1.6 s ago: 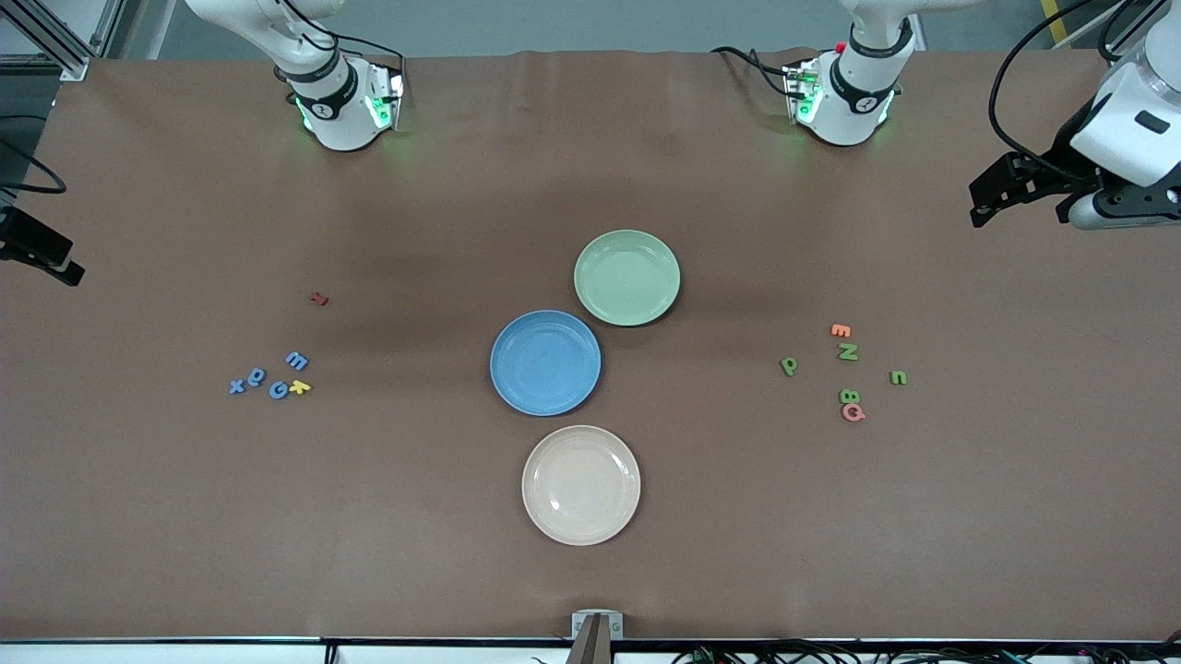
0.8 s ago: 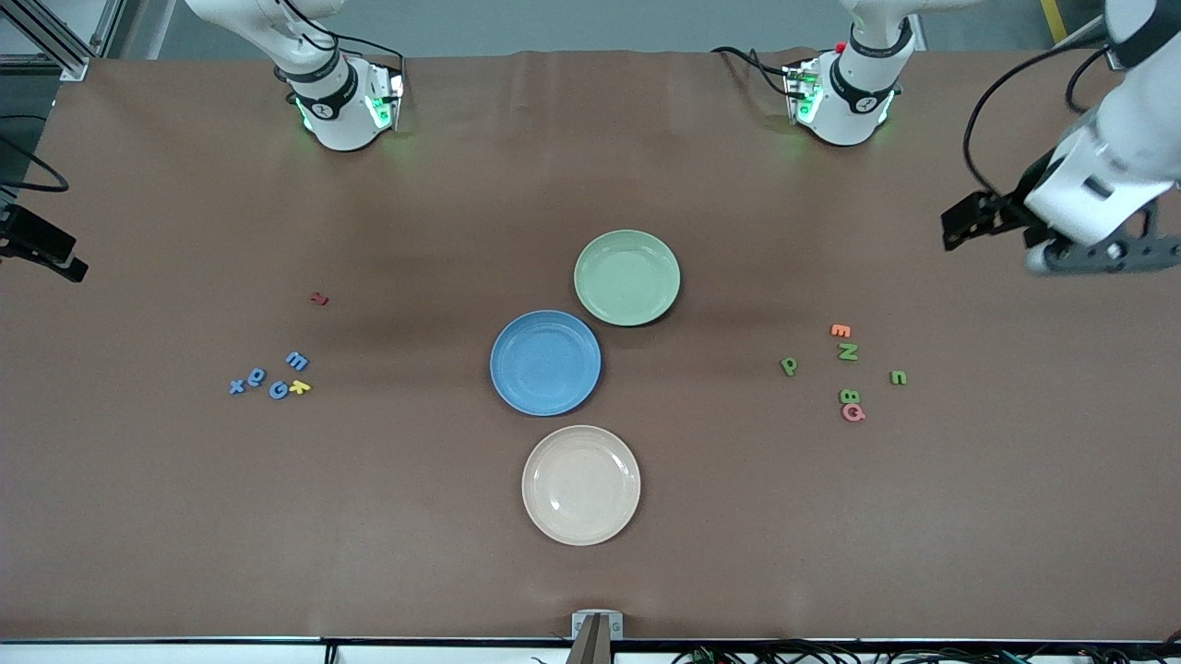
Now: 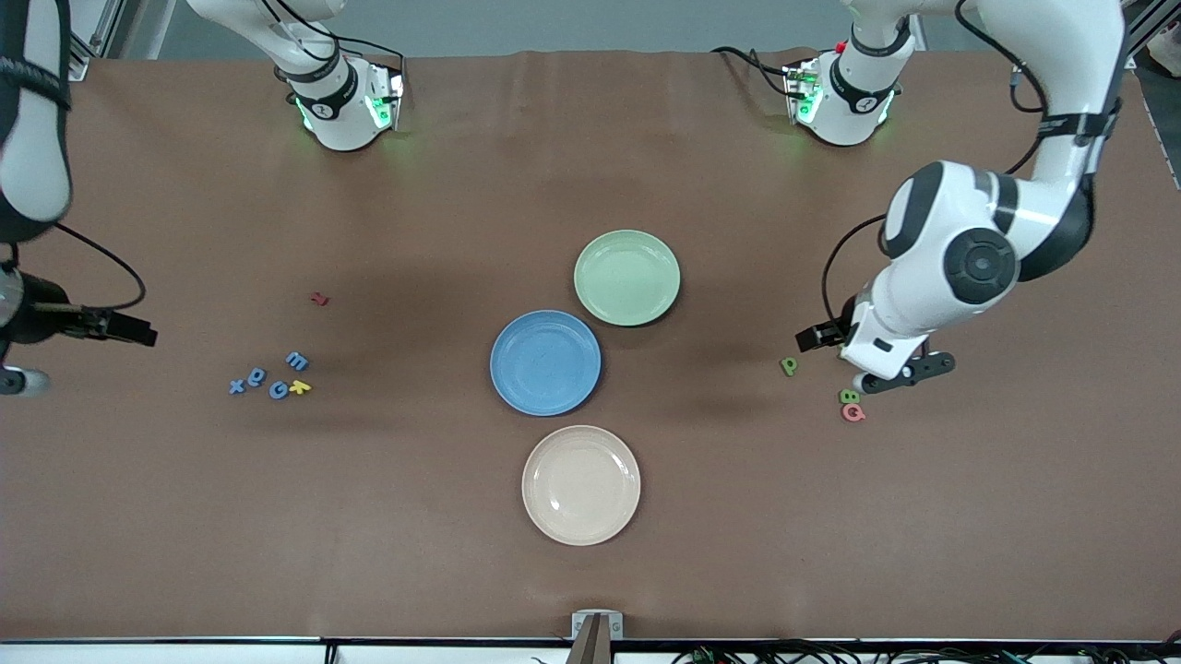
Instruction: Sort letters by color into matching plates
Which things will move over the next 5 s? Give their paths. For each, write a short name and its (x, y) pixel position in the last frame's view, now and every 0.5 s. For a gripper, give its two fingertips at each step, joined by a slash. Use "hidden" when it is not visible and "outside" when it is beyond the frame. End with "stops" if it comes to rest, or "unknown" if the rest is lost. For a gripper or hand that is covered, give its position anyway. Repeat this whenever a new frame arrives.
green letter P: (788, 365) (788, 365) (788, 365) (788, 365) hidden hidden hidden hidden (635, 291) stops
robot's left gripper: (809, 345)/(861, 330) (786, 350)/(823, 337) (783, 359)/(808, 346) (777, 368)/(801, 356) (783, 370)/(796, 364) (753, 359)/(764, 352) (680, 314)/(692, 307) (639, 281)/(650, 274) (633, 295)/(668, 270) (736, 353)/(777, 327) (815, 357)/(863, 343)
robot's right gripper: (87, 330)/(151, 338) (135, 356)/(187, 362) (171, 376)/(209, 381) (201, 381)/(230, 385) (215, 379)/(242, 383) (220, 384)/(246, 388) (222, 386)/(247, 390) stops

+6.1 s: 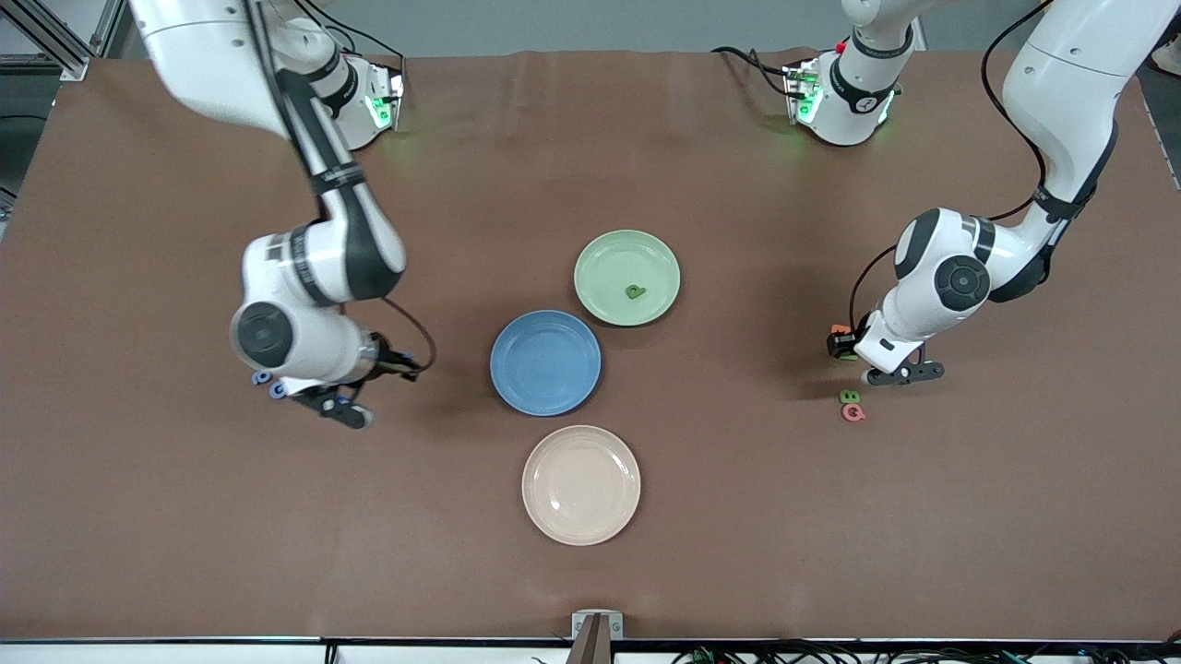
green letter N: (847, 352) (840, 353) (836, 354) hidden hidden hidden (638, 273) stops
robot's left gripper: (836, 354)/(864, 350) (842, 357)/(859, 355) (793, 346)/(810, 343) (715, 314)/(732, 310) (659, 290)/(675, 284) (631, 273)/(650, 265) (646, 305)/(685, 283) (745, 354)/(787, 335) (818, 381)/(864, 368) (832, 382)/(871, 377) (834, 388)/(866, 385)
robot's right gripper: (395, 360)/(408, 366) (500, 336)/(512, 343) (528, 343)/(540, 350) (539, 341)/(550, 347) (510, 334)/(545, 355) (340, 355)/(389, 369) (198, 368)/(249, 367) (205, 374)/(249, 370) (230, 371)/(270, 369) (236, 371)/(272, 370) (244, 377)/(275, 376)

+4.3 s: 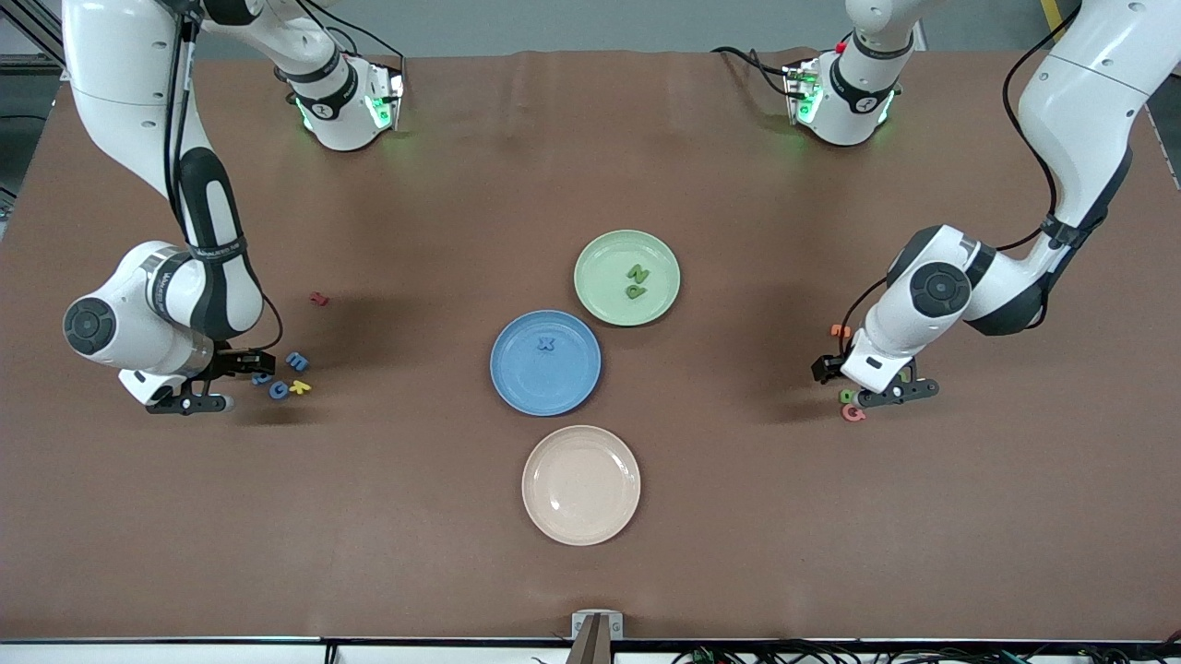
green letter B: (849, 397) (849, 397) (849, 397) hidden hidden hidden hidden hidden hidden (651, 280) (653, 280)
blue lowercase letter g: (262, 376) (262, 376) hidden hidden hidden hidden hidden hidden hidden hidden (567, 358)
robot's left gripper: (824, 381)/(866, 373) (833, 386)/(868, 382) (837, 392)/(868, 390) (836, 397)/(864, 395) (841, 401)/(859, 399) (829, 397)/(846, 396) (756, 357)/(773, 358) (683, 307)/(700, 305) (644, 276)/(661, 272) (638, 277)/(674, 266) (693, 330)/(737, 313)
robot's right gripper: (234, 371)/(271, 369) (243, 375)/(277, 375) (243, 377)/(269, 377) (249, 379)/(266, 378) (269, 386)/(287, 384) (333, 370)/(351, 371) (434, 349)/(451, 355) (503, 351)/(520, 360) (542, 348)/(557, 358) (557, 349)/(572, 359) (535, 339)/(576, 364)

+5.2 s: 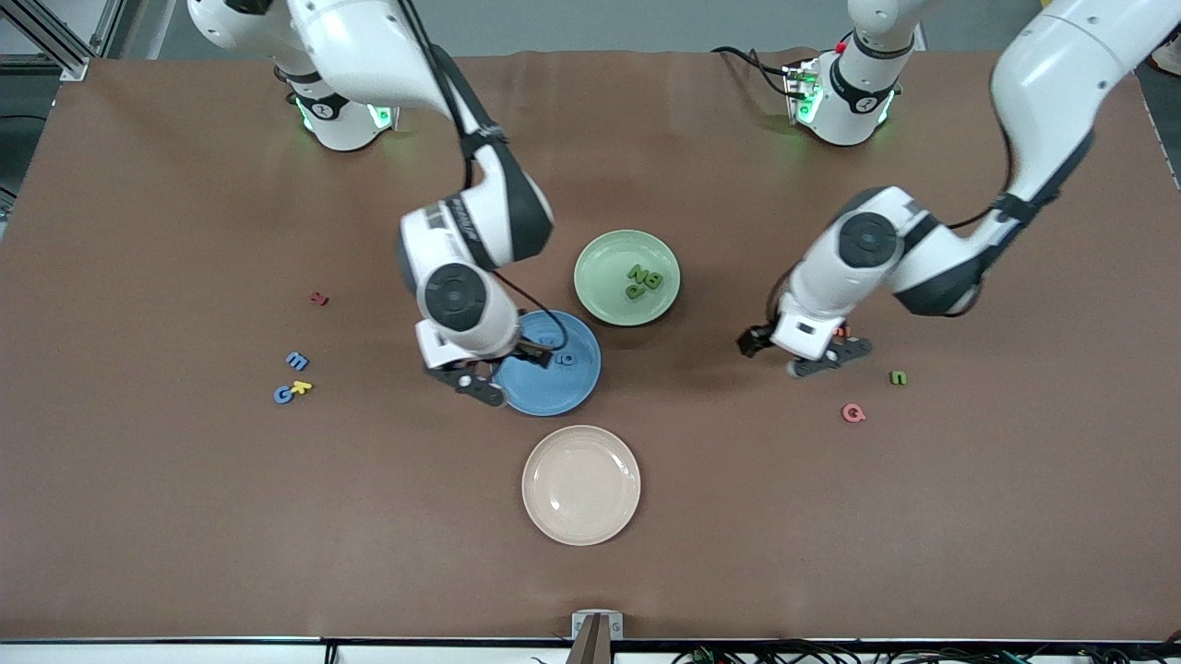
robot's left gripper: (746, 352)/(791, 337) (842, 365)/(883, 356) (877, 363)/(915, 359) (885, 364)/(920, 361) (883, 367)/(915, 363) (881, 371)/(912, 368) (880, 374)/(910, 371) (885, 375)/(915, 373) (890, 376)/(917, 374) (896, 380)/(909, 379) (868, 374)/(882, 374)
robot's right gripper: (492, 335)/(539, 357) (329, 344)/(384, 352) (234, 360)/(289, 358) (230, 354)/(283, 353) (242, 351)/(292, 351) (256, 357)/(300, 357) (270, 360)/(307, 361) (279, 361)/(311, 361) (285, 362)/(308, 362) (288, 364)/(309, 365) (305, 367)/(325, 367)

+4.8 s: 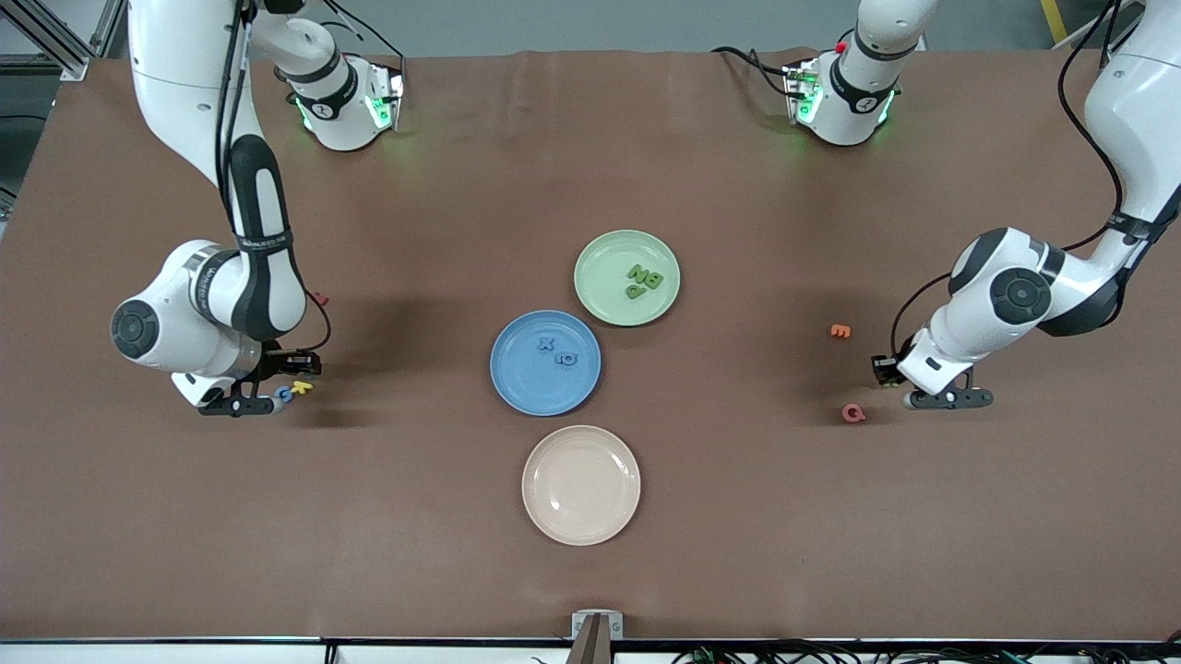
green letter u: (891, 382) hidden hidden hidden (657, 288) stops
robot's left gripper: (882, 380)/(896, 380) (819, 353)/(833, 351) (732, 310)/(744, 307) (663, 281)/(675, 277) (637, 284)/(659, 273) (653, 324)/(692, 300) (716, 370)/(760, 348) (794, 403)/(849, 384) (851, 402)/(913, 383) (894, 375)/(962, 361) (1006, 308)/(1082, 297)
robot's right gripper: (298, 369)/(318, 369) (355, 357)/(376, 359) (448, 332)/(469, 340) (495, 338)/(515, 348) (503, 348)/(523, 358) (507, 356)/(527, 366) (489, 347)/(532, 368) (360, 354)/(412, 358) (225, 377)/(276, 362) (206, 415)/(249, 380) (240, 424)/(271, 382)

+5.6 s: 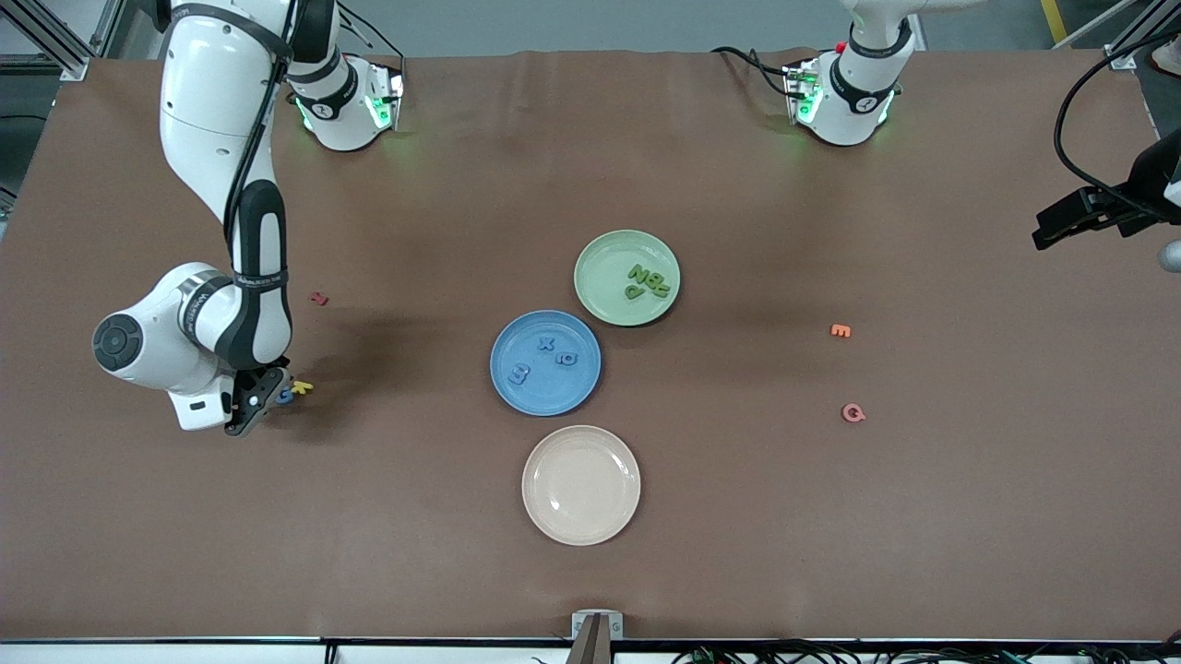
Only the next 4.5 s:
robot's left gripper: (1039, 244)/(1116, 232) (1025, 229)/(1102, 221) (1026, 231)/(1104, 223) (1024, 232)/(1101, 224) (1015, 232)/(1092, 225) (1014, 232)/(1092, 225) (1013, 231)/(1090, 224) (1009, 231)/(1087, 225) (1004, 231)/(1083, 225) (998, 230)/(1076, 225)
robot's right gripper: (263, 409)/(287, 377) (266, 413)/(290, 382) (267, 412)/(291, 382) (272, 410)/(291, 387) (270, 411)/(284, 395) (272, 410)/(278, 402) (256, 425)/(284, 395) (261, 418)/(289, 385) (271, 412)/(298, 378) (269, 409)/(295, 377)

